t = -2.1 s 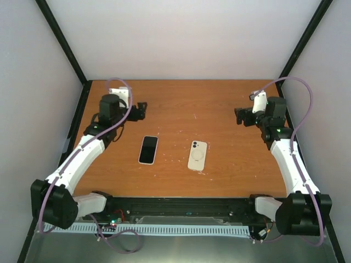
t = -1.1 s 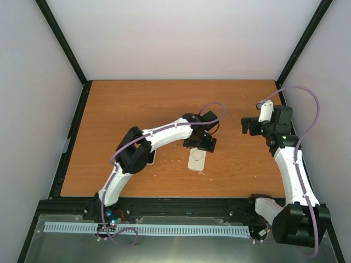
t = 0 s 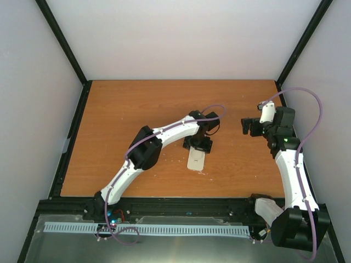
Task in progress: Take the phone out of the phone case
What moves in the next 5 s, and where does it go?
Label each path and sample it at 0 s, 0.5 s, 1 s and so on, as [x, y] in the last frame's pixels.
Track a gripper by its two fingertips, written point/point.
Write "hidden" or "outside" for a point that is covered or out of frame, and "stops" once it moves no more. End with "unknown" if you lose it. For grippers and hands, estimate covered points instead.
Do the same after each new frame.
blue phone with black screen: [197, 156] [197, 154] [196, 123] [187, 119] [179, 127] [187, 127] [190, 127] [195, 137] [198, 175] [199, 185] [200, 184]
cream phone case: [197, 156] [197, 154] [196, 123] [186, 119] [178, 127] [186, 127] [190, 127] [195, 137] [198, 175] [199, 185] [200, 184]
robot's left gripper: [189, 149]/[205, 153] [189, 149]/[204, 153] [193, 112]/[206, 116] [182, 110]/[181, 118] [185, 115]/[174, 129] [193, 115]/[181, 127] [193, 113]/[181, 125] [189, 93]/[187, 101] [181, 90]/[190, 96] [174, 164]/[190, 167] [187, 196]/[187, 196]
robot's right gripper: [242, 120]/[263, 119] [242, 120]/[263, 119] [229, 124]/[245, 117] [219, 141]/[218, 125] [200, 143]/[193, 130] [188, 143]/[182, 132] [188, 142]/[181, 129] [185, 137]/[184, 120] [201, 120]/[210, 107] [227, 149]/[237, 135] [231, 149]/[241, 137]

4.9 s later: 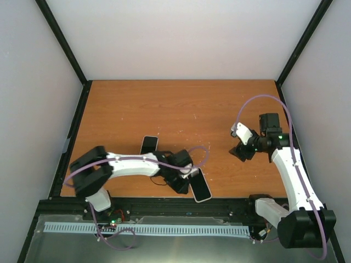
blue phone with black screen: [199, 185] [207, 179] [206, 169] [206, 169] [206, 169] [208, 169] [220, 164] [226, 163] [222, 150] [219, 139] [218, 140]
cream phone case: [199, 185] [207, 179] [206, 169] [206, 169] [206, 169] [208, 169] [220, 164] [226, 163] [222, 150] [219, 139] [218, 140]
robot's left gripper: [186, 192]/[187, 193] [212, 191]/[212, 191] [206, 136]/[219, 142] [159, 148]/[176, 149] [148, 139]/[167, 133] [144, 134]/[163, 128] [148, 135]/[167, 129] [151, 133]/[170, 128] [159, 135]/[176, 130] [187, 132]/[198, 128] [205, 132]/[210, 130]
robot's right gripper: [230, 152]/[240, 139] [241, 135]/[252, 127] [247, 129]/[261, 122] [218, 165]/[229, 150] [198, 172]/[207, 155] [197, 171]/[205, 153] [220, 164]/[232, 151] [222, 172]/[234, 158] [224, 170]/[233, 160] [217, 149]/[227, 138] [217, 150]/[226, 139]

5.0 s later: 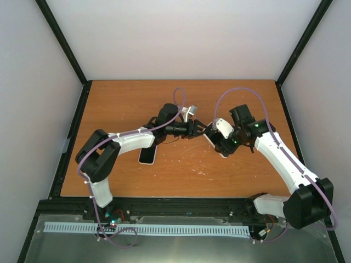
blue phone with black screen: [218, 140] [219, 140] [218, 139] [194, 129] [188, 134] [187, 136] [186, 137] [186, 137] [191, 135] [188, 133] [178, 118]
cream phone case: [218, 140] [219, 140] [218, 139] [194, 129] [188, 134] [187, 136] [186, 137] [186, 137] [191, 135] [188, 133] [178, 118]
robot's left gripper: [206, 133]/[210, 131] [211, 134]/[213, 133] [211, 135]/[212, 134] [183, 122]/[183, 123] [178, 127]/[177, 128] [176, 127]/[175, 128] [176, 128]/[175, 129] [177, 126]/[175, 127] [188, 119]/[187, 120] [188, 123]/[186, 123] [176, 111]/[175, 112]
robot's right gripper: [217, 150]/[226, 139] [217, 149]/[227, 138] [215, 147]/[228, 132] [215, 133]/[221, 119] [210, 150]/[208, 141] [205, 155]/[203, 148] [203, 153]/[203, 150] [201, 157]/[200, 154] [201, 159]/[200, 157] [200, 161]/[199, 159] [200, 148]/[200, 134]

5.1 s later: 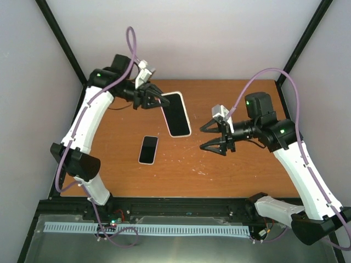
blue phone with black screen: [175, 114] [163, 100] [161, 114] [161, 110] [162, 109] [162, 109] [163, 111] [165, 112] [167, 112] [170, 114] [170, 113]
cream phone case: [175, 114] [163, 100] [161, 114] [161, 110] [162, 109] [162, 109] [163, 111] [165, 112] [167, 112] [170, 114] [170, 113]
robot's left gripper: [169, 101]/[168, 102] [153, 89]/[154, 90] [146, 106]/[146, 107] [148, 105]/[148, 105] [149, 105]/[149, 105] [149, 104]/[148, 105] [150, 104]/[149, 105] [154, 104]/[153, 105] [156, 103]/[155, 104] [159, 107]/[158, 107] [161, 101]/[159, 102]
robot's right gripper: [201, 147]/[201, 130] [198, 134]/[204, 120] [199, 114]/[202, 108] [191, 111]/[190, 108] [184, 114]/[184, 113] [185, 114]/[184, 113] [187, 122]/[185, 121] [189, 127]/[187, 125] [189, 124]/[188, 122] [191, 132]/[189, 130] [190, 130]/[188, 128]

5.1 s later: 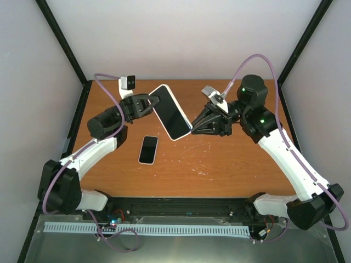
blue phone with black screen: [171, 112] [167, 109] [169, 132] [170, 128] [170, 124] [170, 121] [170, 119] [171, 120] [170, 123] [168, 123] [165, 121]
cream phone case: [171, 112] [167, 109] [169, 132] [170, 128] [170, 124] [170, 121] [170, 119] [171, 120] [170, 123] [168, 123] [165, 121]
robot's left gripper: [162, 100]/[160, 101] [164, 93]/[162, 93] [172, 117]/[171, 119] [169, 109]/[168, 110] [169, 104]/[168, 105] [168, 103]/[168, 103] [166, 101]/[166, 101] [170, 103]/[169, 104] [170, 107]/[169, 107] [169, 105]/[168, 105] [166, 102]/[166, 103]
robot's right gripper: [190, 131]/[188, 129] [182, 128]/[181, 127] [188, 104]/[188, 104] [195, 119]/[200, 109] [189, 144]/[189, 135] [184, 144]/[183, 137] [183, 138]/[183, 134] [184, 127]/[184, 124] [182, 134]/[183, 130] [180, 140]/[181, 135] [175, 139]/[176, 134]

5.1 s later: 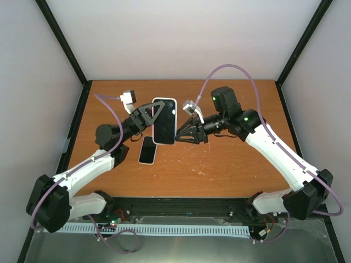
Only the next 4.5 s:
blue phone with black screen: [165, 121] [164, 119] [164, 118] [177, 119] [189, 128] [197, 137] [198, 138] [199, 137] [202, 135] [206, 135]
cream phone case: [165, 121] [164, 119] [164, 118] [177, 119] [189, 128] [198, 137] [199, 138] [200, 136] [204, 134] [209, 133]
robot's left gripper: [165, 102]/[165, 103] [158, 99]/[157, 99] [164, 100]/[163, 101] [173, 100]/[173, 100] [178, 114]/[186, 110] [191, 135]/[202, 133] [195, 141]/[206, 140] [195, 146]/[207, 147] [196, 146]/[207, 147] [199, 141]/[209, 143]
robot's right gripper: [175, 139]/[176, 134] [171, 133]/[172, 129] [169, 134]/[169, 132] [177, 134]/[177, 133] [196, 142]/[196, 142] [201, 148]/[201, 148] [201, 150]/[202, 149] [202, 147]/[203, 147] [204, 146]/[205, 146] [207, 143]/[208, 143]

